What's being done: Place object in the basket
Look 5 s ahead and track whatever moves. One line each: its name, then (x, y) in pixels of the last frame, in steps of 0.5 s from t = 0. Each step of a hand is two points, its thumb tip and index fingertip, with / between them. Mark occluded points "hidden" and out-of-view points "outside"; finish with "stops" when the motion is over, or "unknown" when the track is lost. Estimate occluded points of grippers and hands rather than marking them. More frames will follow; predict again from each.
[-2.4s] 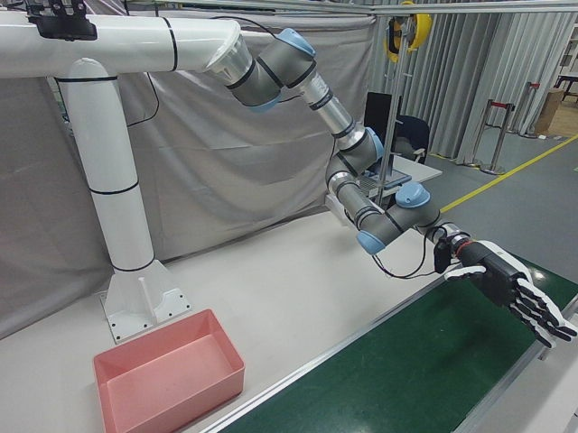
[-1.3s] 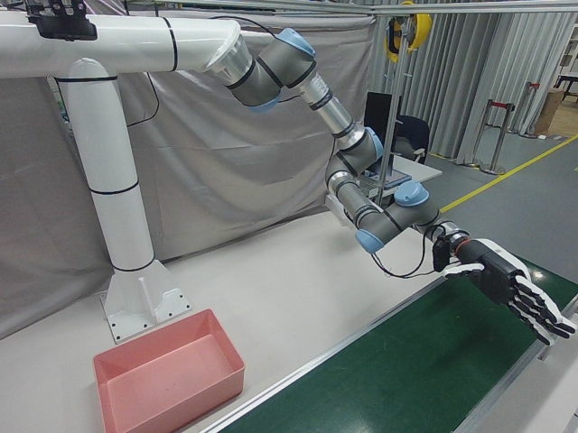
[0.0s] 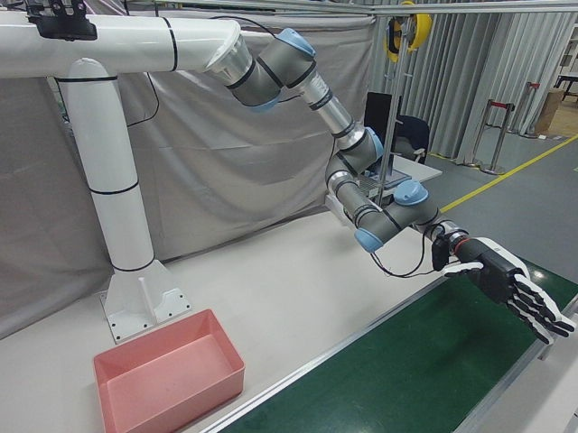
five-fingered robot hand: (443, 272)/(573, 329) (440, 269)/(573, 328) (440, 271)/(572, 330) (441, 273)/(570, 332) (441, 276)/(569, 335) stops

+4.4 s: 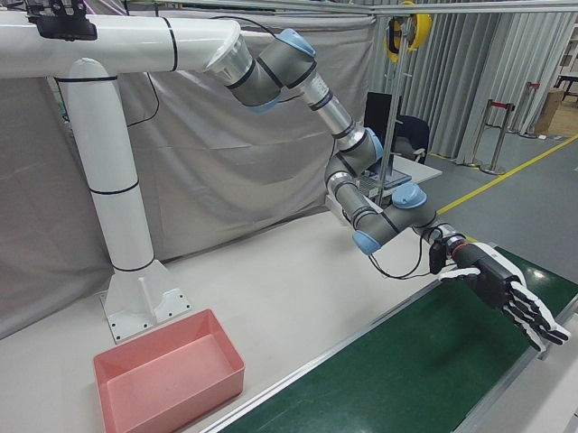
tea bottle with yellow cap: hidden hidden hidden (244, 429) (265, 425) (285, 419) (303, 414) (320, 408) (336, 401) (350, 394) (363, 385)
five-fingered robot hand: (439, 277)/(567, 339) (439, 277)/(567, 339) (440, 278)/(567, 339) (439, 276)/(567, 336) (437, 274)/(568, 336) (417, 286)/(541, 358) (401, 290)/(521, 369) (387, 294)/(504, 378) (376, 302)/(489, 393) (365, 308)/(475, 405) (359, 305)/(467, 407)

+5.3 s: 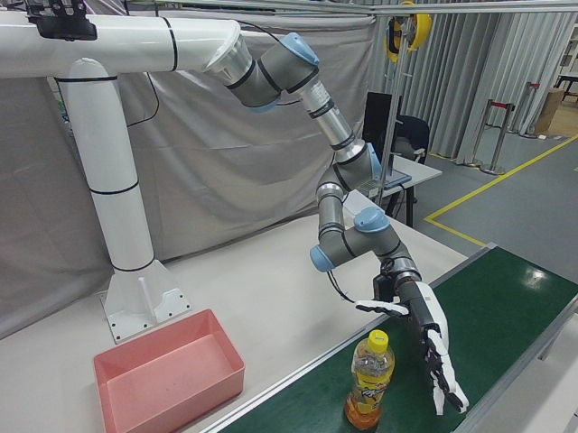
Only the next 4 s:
tea bottle with yellow cap: (369, 380) (381, 372) (393, 364) (385, 348) (362, 325) (295, 321) (210, 327) (189, 333) (168, 338)
five-fingered robot hand: (356, 304)/(463, 409) (364, 319)/(438, 395) (372, 334)/(413, 382) (362, 330)/(386, 361) (337, 311)/(359, 334) (271, 303)/(283, 331) (189, 303)/(187, 343) (168, 306)/(157, 355) (147, 309)/(126, 367)

